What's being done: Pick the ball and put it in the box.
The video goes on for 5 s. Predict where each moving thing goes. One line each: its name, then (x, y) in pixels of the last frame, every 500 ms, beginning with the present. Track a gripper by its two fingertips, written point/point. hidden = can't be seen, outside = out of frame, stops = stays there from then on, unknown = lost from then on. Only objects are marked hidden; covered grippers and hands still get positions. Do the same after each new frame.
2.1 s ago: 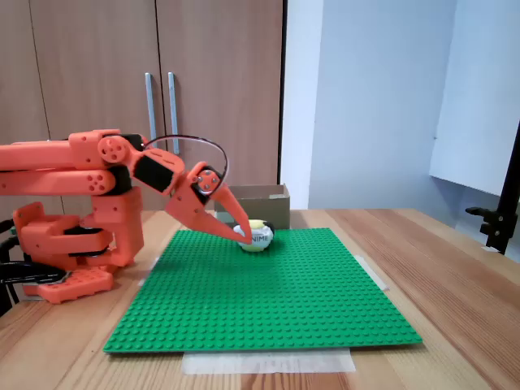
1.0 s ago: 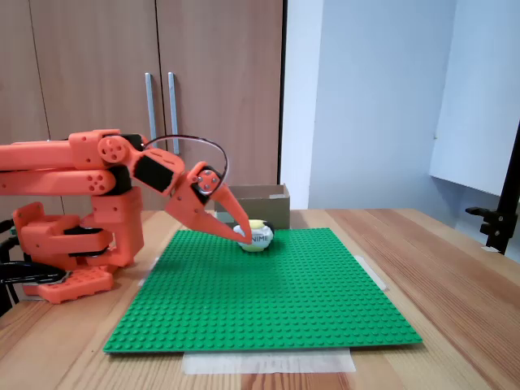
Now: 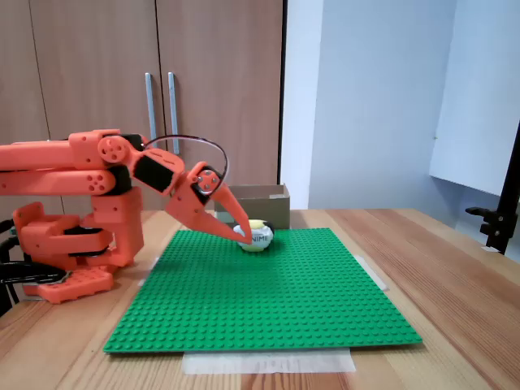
gripper: (247, 257)/(247, 257) (247, 257)/(247, 257) (247, 257)/(247, 257) (252, 244)/(252, 244) (257, 221)/(257, 221) (266, 191)/(266, 191) (265, 176)/(265, 176) (256, 192)/(256, 192) (250, 212)/(252, 211) (243, 221)/(266, 216) (234, 235)/(273, 229)

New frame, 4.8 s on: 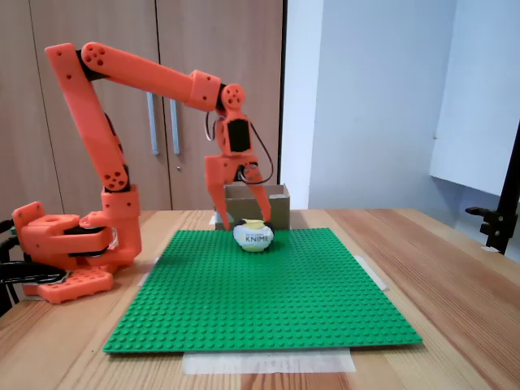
white, yellow and black ball: (253, 236) (256, 235) (258, 234) (257, 232) (257, 231) (257, 229) (256, 205) (256, 182) (255, 163) (254, 168) (252, 178)
gripper: (238, 229)/(272, 223) (234, 239)/(273, 233) (239, 240)/(276, 232) (247, 239)/(275, 232) (258, 230)/(264, 227) (259, 225)/(262, 224) (272, 204)/(274, 203) (269, 169)/(271, 167) (254, 160)/(256, 158) (254, 162)/(255, 160) (253, 175)/(254, 174)

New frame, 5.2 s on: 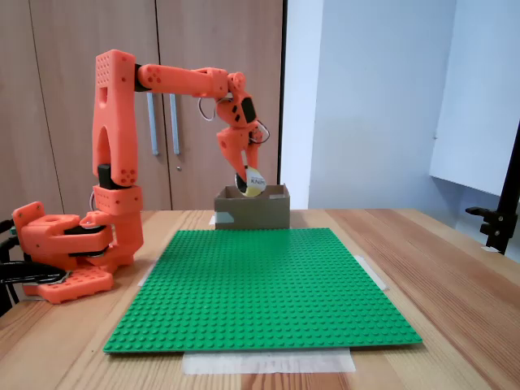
white, yellow and black ball: (250, 183) (250, 191) (253, 194) (254, 201) (254, 206) stops
gripper: (251, 179)/(252, 178) (250, 188)/(252, 187) (253, 190)/(254, 189) (253, 190)/(261, 185) (256, 189)/(266, 183) (258, 164)/(261, 161) (264, 148)/(264, 148) (270, 158)/(270, 158) (272, 172)/(272, 172) (271, 174)/(271, 174) (264, 192)/(264, 192)

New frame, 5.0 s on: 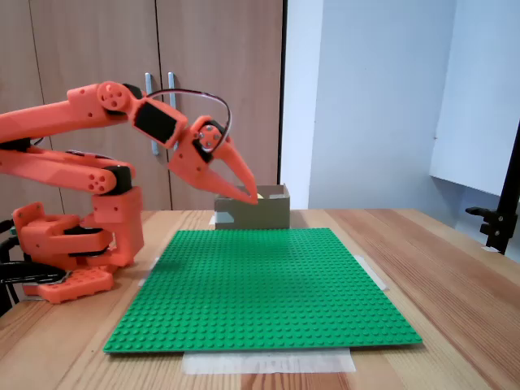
gripper: (264, 191)/(264, 191) (259, 210)/(259, 210) (258, 232)/(258, 232) (258, 246)/(258, 246) stops

